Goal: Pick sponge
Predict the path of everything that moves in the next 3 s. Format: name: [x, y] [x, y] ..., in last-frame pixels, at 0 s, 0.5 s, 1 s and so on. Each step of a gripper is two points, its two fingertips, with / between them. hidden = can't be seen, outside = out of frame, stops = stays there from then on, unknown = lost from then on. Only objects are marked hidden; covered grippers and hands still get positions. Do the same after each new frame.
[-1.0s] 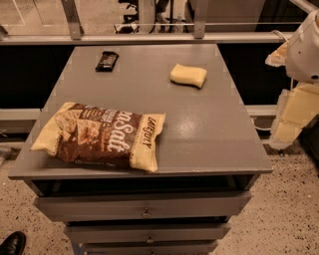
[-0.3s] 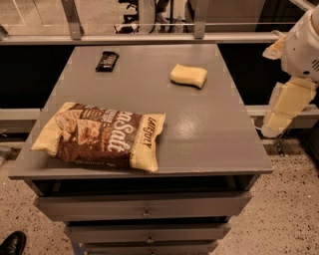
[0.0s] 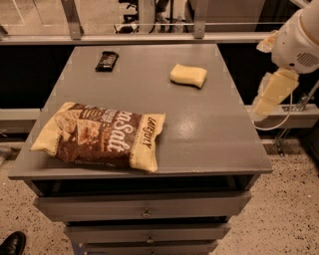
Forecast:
robot gripper: [255, 117]/[259, 47] [236, 100]/[250, 45] [217, 89]/[238, 48] [205, 87]/[228, 54] [198, 87]/[220, 59] [194, 85]/[211, 64] [195, 81]/[204, 69]

